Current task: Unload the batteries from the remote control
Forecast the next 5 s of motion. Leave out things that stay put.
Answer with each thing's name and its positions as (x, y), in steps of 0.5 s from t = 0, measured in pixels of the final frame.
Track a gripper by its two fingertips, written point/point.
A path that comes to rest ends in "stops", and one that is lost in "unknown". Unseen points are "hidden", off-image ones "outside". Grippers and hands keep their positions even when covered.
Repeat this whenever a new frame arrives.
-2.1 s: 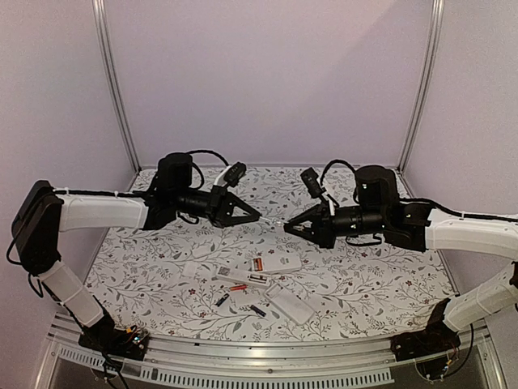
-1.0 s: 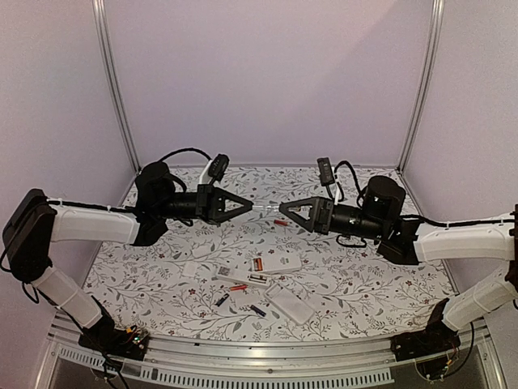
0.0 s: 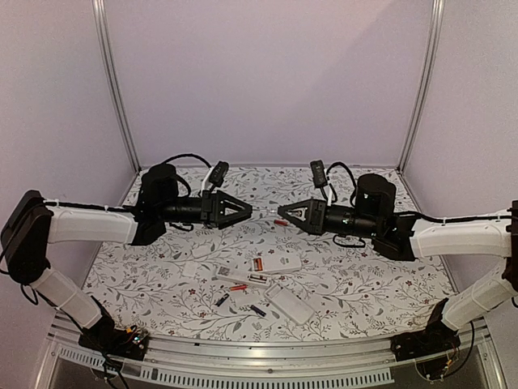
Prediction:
clear-handled screwdriver: (276, 211) (299, 205) (307, 208) (307, 208) (307, 208) (312, 211) (325, 217) (318, 237) (313, 253) stops
white remote with green label: (277, 263) (277, 263) (277, 263) (277, 263) (281, 266) (290, 269) (301, 275) stops
red-orange battery: (255, 265) (255, 265) (255, 265) hidden hidden hidden hidden (285, 261) stops
red-orange battery: (260, 264) (260, 264) (260, 264) hidden hidden hidden hidden (288, 263) stops
robot's left gripper: (250, 214)/(251, 209) (257, 255)/(268, 250) (252, 261)/(267, 258) (251, 265)/(271, 268) (253, 262)/(274, 270) (271, 259)/(289, 266) (280, 251)/(297, 257) (269, 267)/(279, 267) (274, 267)/(282, 266) stops
robot's right gripper: (280, 210)/(281, 210) (305, 205)/(308, 205) (312, 208)/(315, 208) (312, 207)/(315, 208) (312, 207)/(315, 208) (314, 208)/(316, 208) (329, 217)/(331, 218) (319, 243)/(322, 243) (317, 252)/(319, 251) (314, 250)/(316, 249) (312, 250)/(314, 249)

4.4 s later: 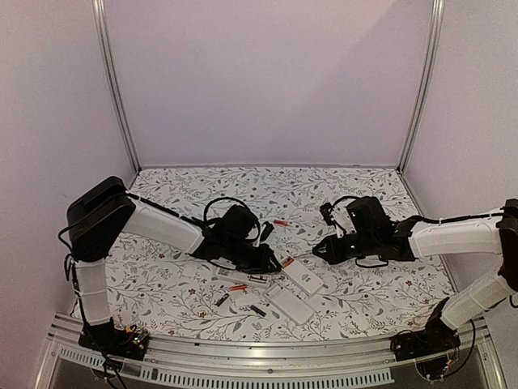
clear-handled screwdriver: (311, 252) (309, 252) (308, 252) (308, 251) (308, 251) (308, 251) (308, 252) (307, 255) (303, 259) (303, 259) (307, 253)
robot's left gripper: (274, 269)/(280, 268) (275, 268)/(279, 267) (275, 269)/(278, 268) (275, 268)/(278, 268) (275, 268)/(277, 268) (275, 269)/(277, 268) (275, 269)/(277, 268) (276, 269)/(277, 269) (276, 269)/(278, 269) (273, 267)/(277, 267) (267, 255)/(276, 254)
robot's right gripper: (314, 251)/(317, 250) (312, 250)/(315, 249) (311, 251)/(314, 250) (312, 246)/(315, 245) (312, 248)/(314, 247) (312, 250)/(314, 249) (311, 252)/(313, 251) (311, 258)/(313, 258) (304, 258)/(306, 258) (305, 260)/(307, 260) (312, 252)/(314, 252)

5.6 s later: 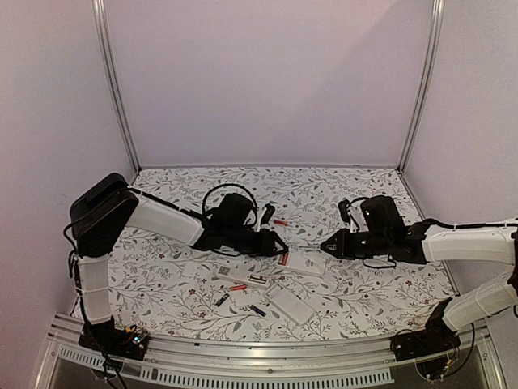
clear-handled screwdriver: (318, 246) (330, 255) (325, 271) (331, 254) (336, 251) (339, 256) (336, 257) stops
white remote with green label: (302, 263) (302, 263) (294, 270) stops
red-orange battery: (282, 259) (282, 259) (291, 252) (294, 252) hidden (309, 255) stops
red-orange battery: (285, 259) (285, 259) (292, 255) (294, 254) hidden (308, 258) stops
robot's left gripper: (276, 250)/(286, 249) (274, 260)/(288, 257) (269, 266)/(285, 262) (278, 262)/(298, 262) (291, 261)/(311, 264) (290, 263)/(311, 274) (289, 266)/(302, 276) stops
robot's right gripper: (323, 246)/(325, 247) (336, 255)/(338, 255) (329, 271)/(331, 271) (334, 253)/(337, 254) (339, 250)/(342, 251) (343, 256)/(345, 258) (339, 258)/(341, 259) (337, 258)/(340, 259) (334, 253)/(336, 255) (335, 249)/(337, 250) (338, 255)/(340, 256)

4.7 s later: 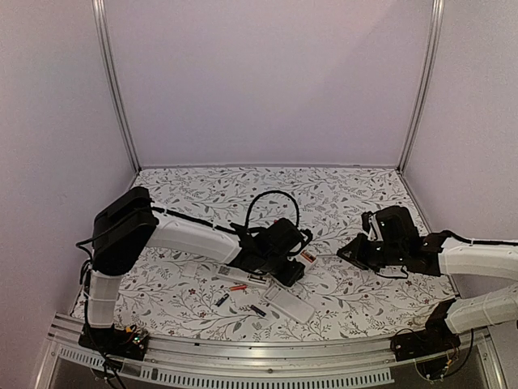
clear-handled screwdriver: (335, 255) (334, 257) (333, 258) (330, 250) (329, 245) (331, 256) (327, 265) (326, 267) (325, 265) (323, 262) (327, 261)
white remote with green label: (297, 269) (297, 269) (297, 269) (297, 269) (292, 272) (284, 278) stops
red-orange battery: (308, 255) (308, 255) (308, 255) (309, 256) (306, 261) (301, 271) stops
red-orange battery: (307, 258) (307, 258) (307, 258) (307, 258) (303, 263) (297, 272) stops
robot's left gripper: (287, 265)/(300, 276) (287, 265)/(300, 276) (287, 266)/(300, 276) (287, 266)/(300, 276) (279, 269)/(290, 281) (276, 274)/(283, 289) stops
robot's right gripper: (339, 254)/(341, 255) (337, 257)/(340, 258) (336, 257)/(338, 258) (330, 249)/(332, 250) (336, 248)/(338, 249) (335, 255)/(338, 255) (329, 265)/(331, 265) (329, 265)/(331, 265) (326, 263)/(329, 263) (324, 259)/(326, 259) (324, 251)/(326, 252)

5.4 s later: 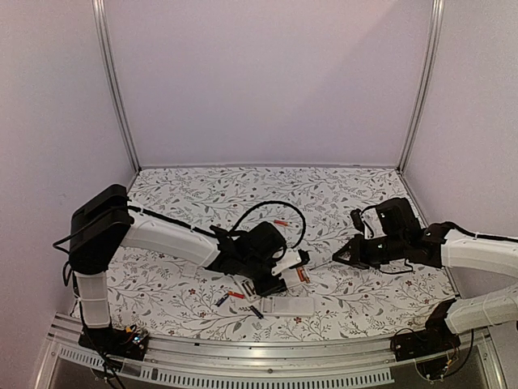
clear-handled screwdriver: (331, 260) (322, 255) (317, 256) (316, 258) (316, 262) (320, 265) (323, 263) (324, 266) (322, 269) stops
red-orange battery: (305, 276) (305, 276) (305, 276) (305, 276) (309, 279) (320, 294) (331, 313) stops
robot's right gripper: (334, 258)/(336, 258) (323, 251)/(325, 251) (320, 253)/(322, 254) (319, 255)/(321, 255) (318, 260)/(321, 260) (323, 266)/(326, 266) (328, 257)/(330, 257) (326, 263)/(328, 262) (325, 266)/(327, 266) (326, 269)/(327, 269) (325, 270)/(326, 270)

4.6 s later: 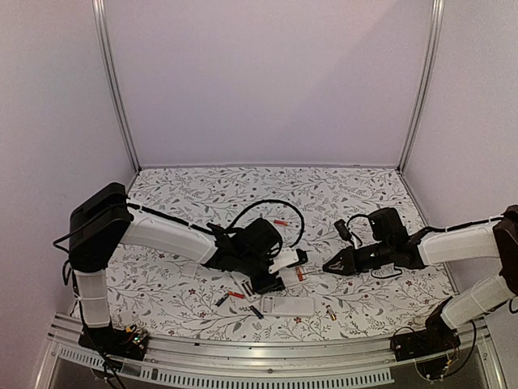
red-orange battery: (299, 274) (299, 275) (299, 274) (299, 274) (299, 274) (300, 274) (301, 274) (301, 274) (296, 275) (294, 285) (295, 293)
robot's right gripper: (324, 269)/(325, 269) (326, 272)/(328, 272) (326, 273)/(327, 273) (329, 260)/(331, 260) (325, 270)/(326, 270) (325, 268)/(327, 268) (325, 263)/(326, 263) (330, 266)/(332, 266) (326, 270)/(327, 270) (327, 272)/(328, 272) (332, 264)/(333, 265)

